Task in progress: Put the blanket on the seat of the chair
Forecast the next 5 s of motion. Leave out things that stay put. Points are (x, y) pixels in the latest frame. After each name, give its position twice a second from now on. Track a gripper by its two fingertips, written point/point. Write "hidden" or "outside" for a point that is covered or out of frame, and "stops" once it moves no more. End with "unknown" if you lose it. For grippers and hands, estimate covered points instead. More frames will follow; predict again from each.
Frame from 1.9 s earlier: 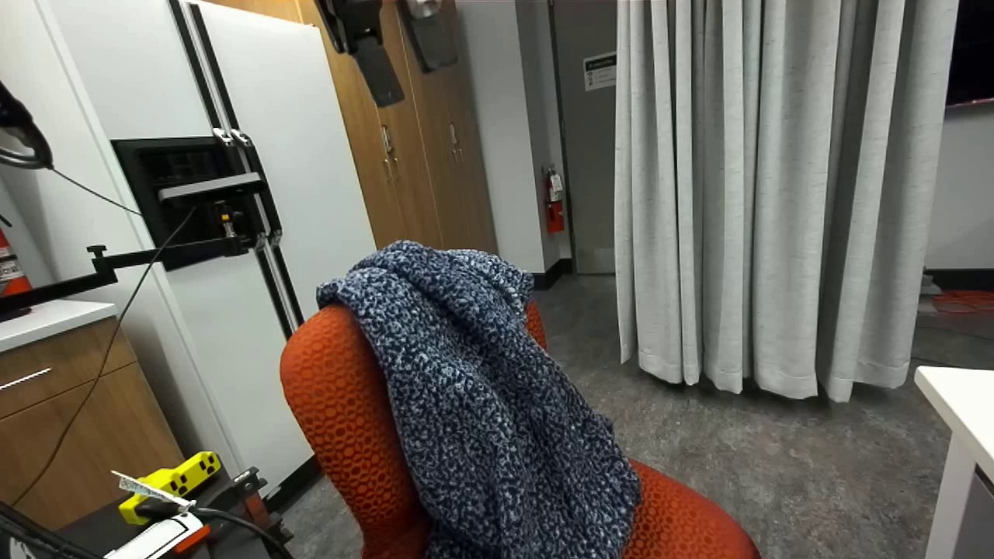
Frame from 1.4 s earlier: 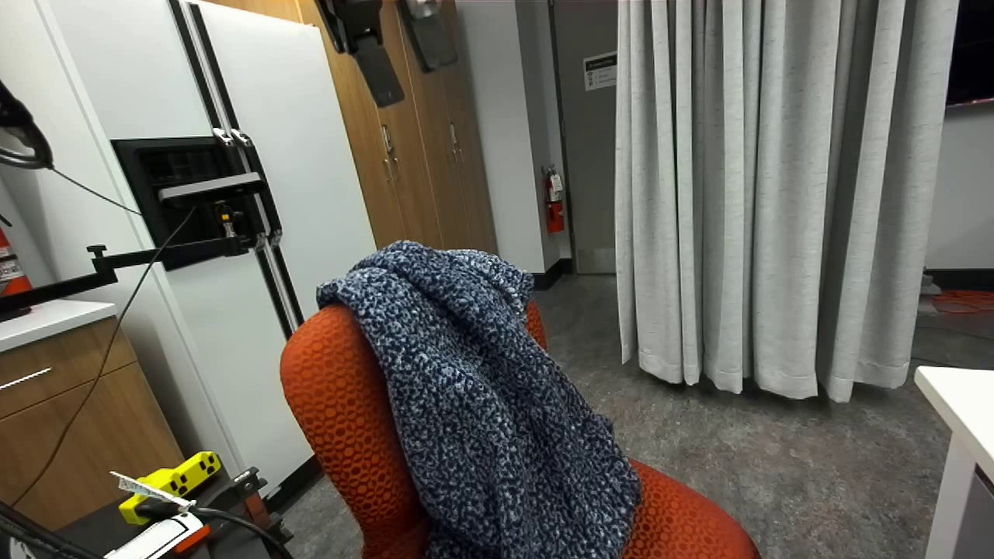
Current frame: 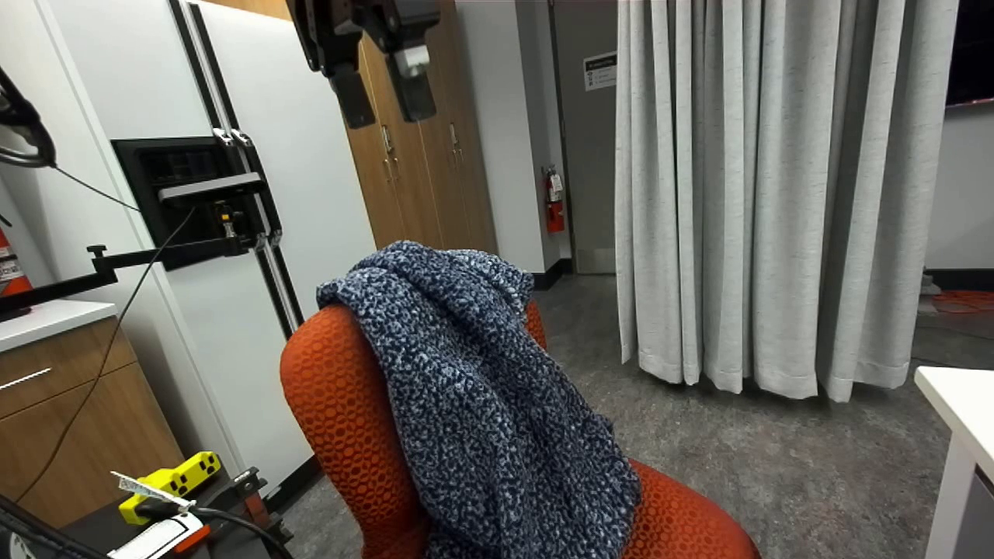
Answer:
gripper: (420, 123)/(367, 131) (420, 125)/(366, 133) (429, 140)/(352, 148) (253, 131)/(181, 133) (192, 125)/(126, 126) (196, 128)/(130, 129) (294, 158)/(223, 164) (306, 196)/(244, 202) (311, 238)/(253, 251) (323, 241)/(274, 265) (336, 234)/(295, 263)

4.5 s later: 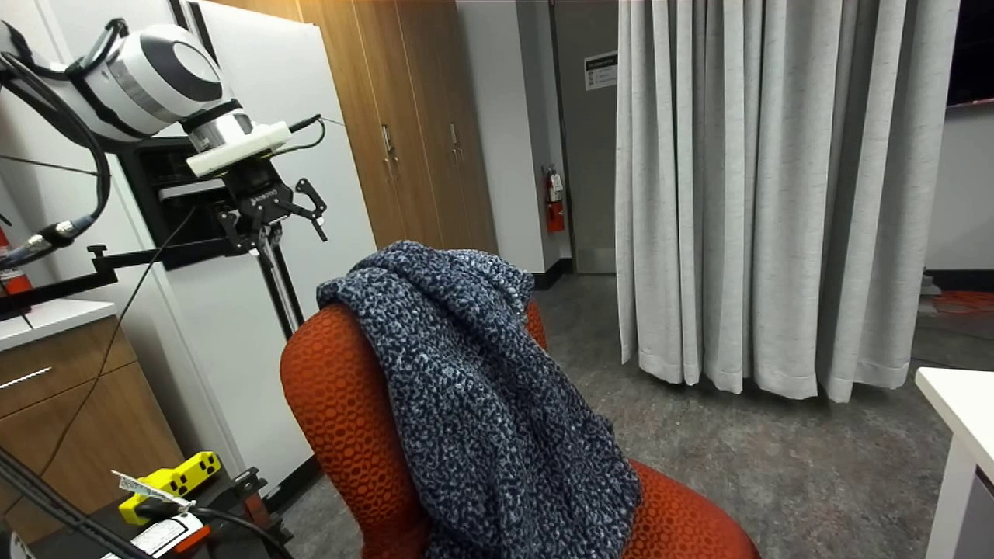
gripper: (324, 240)/(275, 265) (336, 235)/(296, 264) (338, 239)/(297, 267) (338, 240)/(297, 268) (338, 242)/(297, 270) (338, 246)/(295, 274) (338, 246)/(293, 275) (335, 244)/(290, 275) (336, 245)/(292, 275) (381, 228)/(345, 265) (404, 228)/(370, 260)

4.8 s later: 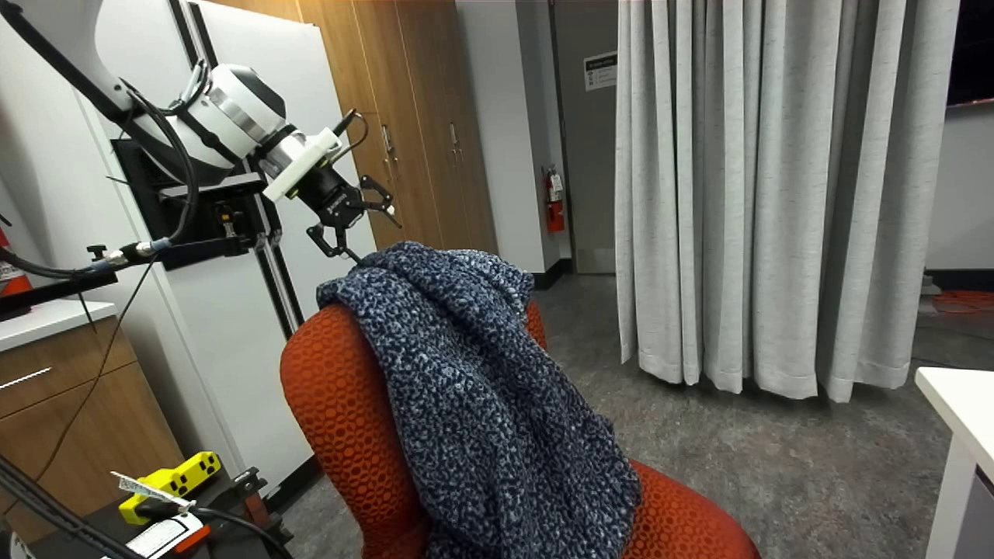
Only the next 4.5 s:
blue speckled knit blanket: (481, 407) (481, 408) (479, 409) (478, 406) (481, 393) (491, 373) (513, 425) (534, 502) stops
gripper: (399, 227)/(365, 261) (412, 245)/(378, 274) (419, 271)/(389, 290) (406, 273)/(397, 279) (412, 214)/(410, 216) (447, 161)/(444, 165) (485, 177)/(473, 199) (490, 180)/(460, 228) (492, 180)/(464, 224) (498, 179)/(472, 212)

